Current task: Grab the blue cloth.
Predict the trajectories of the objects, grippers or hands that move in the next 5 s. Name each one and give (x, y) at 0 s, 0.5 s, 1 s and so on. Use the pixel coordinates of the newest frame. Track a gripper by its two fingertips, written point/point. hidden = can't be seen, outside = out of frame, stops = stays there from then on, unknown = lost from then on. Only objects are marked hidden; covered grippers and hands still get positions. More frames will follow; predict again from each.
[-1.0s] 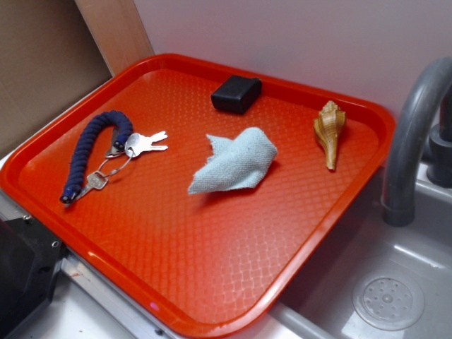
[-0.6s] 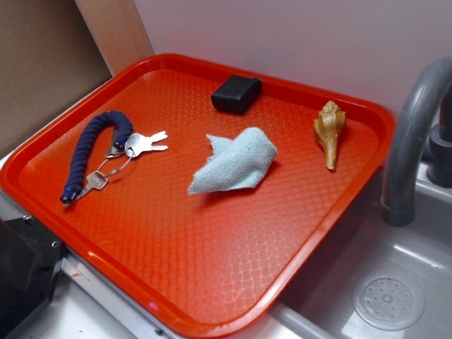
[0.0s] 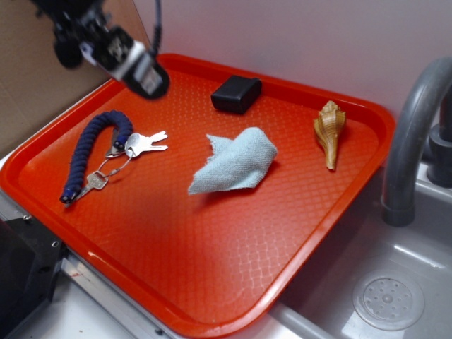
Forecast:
light blue cloth: (237, 162) (237, 162) (237, 162) (237, 165) (238, 168) (238, 168) (238, 153) (235, 135) (181, 126) (135, 65) (89, 4)
black robot gripper: (160, 93)/(147, 79) (172, 111)/(158, 96) (207, 154)/(194, 137) (231, 174)/(216, 153) (241, 187)/(225, 156) (250, 200)/(235, 159) (256, 184)/(239, 147) (252, 161)/(239, 136) (197, 143)/(186, 125) outside outside

